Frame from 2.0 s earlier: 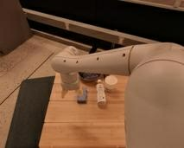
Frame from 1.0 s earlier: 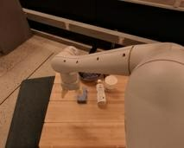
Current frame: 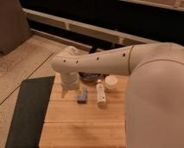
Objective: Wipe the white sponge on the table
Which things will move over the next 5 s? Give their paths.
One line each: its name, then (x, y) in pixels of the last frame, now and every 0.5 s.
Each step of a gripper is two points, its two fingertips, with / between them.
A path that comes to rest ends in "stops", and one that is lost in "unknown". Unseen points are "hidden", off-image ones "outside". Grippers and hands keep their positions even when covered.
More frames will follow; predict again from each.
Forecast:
robot's right gripper: (65, 97)/(83, 95) (66, 94)/(83, 91) (70, 83)/(86, 78) (70, 84)/(86, 80) (70, 93)/(85, 86) (71, 97)/(86, 90) (73, 93)/(87, 90) (76, 94)/(90, 92) (79, 93)/(92, 92) (79, 94)/(93, 93) (81, 95)/(89, 94)

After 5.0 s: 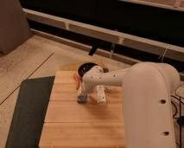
blue-grey sponge: (82, 95) (84, 96) (90, 97) (91, 95) (86, 96) (81, 97) (76, 99) (83, 100) (87, 95) (86, 89) (77, 91)
red chili pepper: (77, 81) (77, 81) (77, 81) (77, 81) (77, 81) (76, 81) (75, 81) (75, 81) (75, 81) (75, 81) (73, 81)
robot's right gripper: (81, 95)/(89, 94) (85, 95)/(86, 95) (93, 96)/(94, 96) (91, 93)/(92, 93) (84, 91)/(85, 91) (76, 93)/(77, 93) (79, 100)/(80, 100) (86, 99)/(87, 99) (90, 95)/(91, 95) (87, 87)/(88, 87) (76, 88)/(77, 87)

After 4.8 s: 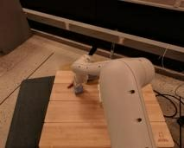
blue-grey sponge: (78, 88) (74, 95) (77, 100) (81, 106) (86, 103) (91, 96) (87, 90) (77, 90) (76, 98) (83, 96) (83, 94)
robot's right gripper: (80, 86)/(81, 85) (74, 93)/(75, 92) (75, 99)/(76, 99) (82, 104)/(83, 104) (88, 102)/(89, 101) (93, 96)/(94, 96) (88, 88)/(89, 88) (78, 90)/(79, 89) (79, 98)/(80, 98) (84, 94)/(85, 94) (83, 92)/(86, 91)

